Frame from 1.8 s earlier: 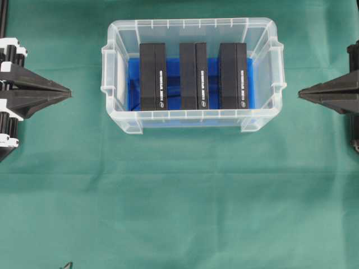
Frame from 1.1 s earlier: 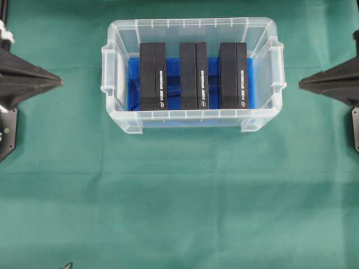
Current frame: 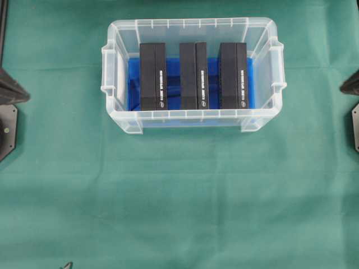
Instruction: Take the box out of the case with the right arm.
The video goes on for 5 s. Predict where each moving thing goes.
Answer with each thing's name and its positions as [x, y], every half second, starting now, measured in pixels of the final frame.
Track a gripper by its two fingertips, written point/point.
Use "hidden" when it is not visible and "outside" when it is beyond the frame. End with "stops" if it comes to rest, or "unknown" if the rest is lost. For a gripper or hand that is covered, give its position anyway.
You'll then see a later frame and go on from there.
robot's left gripper: [23, 102]/[22, 107] [6, 110]/[6, 115] [7, 111]/[6, 116] [7, 110]/[7, 115] [7, 111]/[6, 116] [7, 111]/[6, 116] [7, 111]/[6, 116] [7, 110]/[6, 115] [7, 109]/[6, 114] outside outside
robot's right gripper: [347, 95]/[347, 93] outside outside outside [353, 52]/[355, 51] [346, 53]/outside [333, 50]/outside [337, 52]/outside [304, 42]/[349, 43] [209, 52]/[253, 50] [166, 58]/[210, 55]

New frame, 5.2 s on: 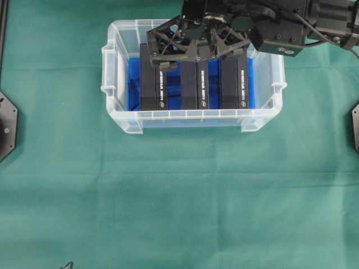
robot's right gripper: [171, 59]/[215, 56] [172, 58]/[215, 55] [172, 58]/[216, 55] [172, 58]/[216, 54] [174, 59]/[218, 56] [173, 65]/[214, 61] [175, 72]/[214, 69] [176, 79]/[213, 78] [173, 82]/[211, 81] [182, 82]/[208, 83] [182, 82]/[209, 83]

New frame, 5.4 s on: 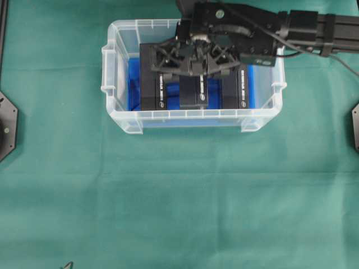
black box: [194, 75] [197, 57] [200, 53] [200, 53] [200, 52] [200, 52] [201, 52] [202, 74] [205, 114] [208, 153] [208, 172]
robot's right gripper: [179, 72]/[207, 73] [181, 46]/[213, 47] [182, 39]/[217, 41] [182, 39]/[217, 41] [182, 39]/[217, 41] [182, 39]/[217, 41] [182, 39]/[217, 41] [182, 41]/[216, 43] [181, 86]/[217, 87] [187, 154]/[224, 156] [191, 166]/[228, 167]

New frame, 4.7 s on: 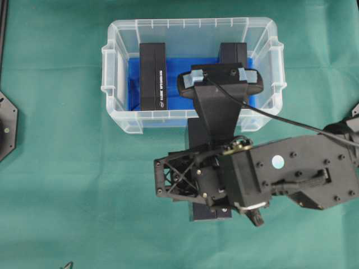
black box: [209, 170] [207, 173] [205, 176] [204, 181] [199, 182] [204, 181] [202, 184] stops
robot's right gripper: [190, 168]/[227, 169] [191, 165]/[228, 166] [190, 168]/[226, 169] [188, 178]/[219, 179] [184, 181]/[213, 183] [190, 180]/[220, 181] [182, 181]/[220, 183] [183, 170]/[226, 172] [191, 170]/[235, 171] [265, 161]/[309, 164] [313, 149]/[357, 150]

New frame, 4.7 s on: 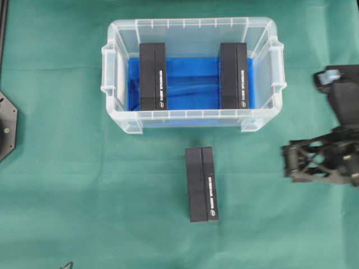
robot's right gripper: [293, 157]/[338, 160] [311, 135]/[354, 136] [317, 78]/outside [319, 69]/outside [303, 66]/[347, 66] [232, 62]/[275, 60] [157, 62]/[199, 60] [133, 66]/[174, 63] [129, 69]/[173, 64] stops

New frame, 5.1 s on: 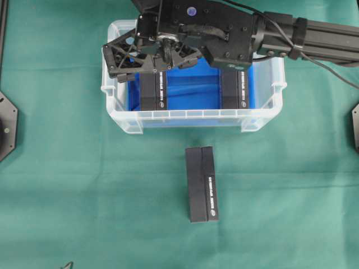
black box: [153, 78] [153, 78] [153, 78] [153, 78] [152, 78] [154, 78] [156, 76] [155, 71] [154, 67] [154, 64] [154, 61]
robot's right gripper: [128, 69]/[171, 64] [128, 70]/[171, 65] [130, 77]/[171, 71] [134, 83]/[172, 78] [131, 87]/[169, 84] [142, 86]/[171, 83] [142, 85]/[170, 83] [144, 78]/[172, 77] [136, 57]/[169, 56] [132, 52]/[168, 51] [131, 50]/[168, 49]

